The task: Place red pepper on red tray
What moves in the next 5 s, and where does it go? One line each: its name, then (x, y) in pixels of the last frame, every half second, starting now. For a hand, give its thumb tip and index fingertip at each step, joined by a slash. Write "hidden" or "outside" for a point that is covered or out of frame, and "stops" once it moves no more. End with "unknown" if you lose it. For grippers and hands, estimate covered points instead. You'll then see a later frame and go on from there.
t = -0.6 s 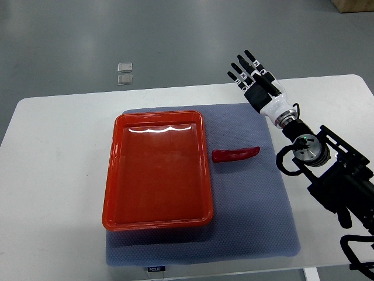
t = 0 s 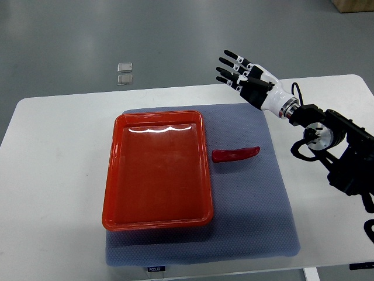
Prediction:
red pepper: (236, 155) (236, 155) (236, 155) (236, 155) (236, 155) (232, 146) (223, 121) (195, 118) (159, 146) (158, 160) (161, 165)
black and white robot hand: (240, 81)/(225, 52) (236, 116)/(217, 86) (232, 150)/(209, 120) (234, 164)/(211, 137) (238, 164)/(220, 144) (235, 154)/(221, 141) (227, 128)/(214, 117) (199, 124)/(188, 115) (162, 151)/(152, 143) (160, 165)/(150, 157) (178, 127)/(166, 110)

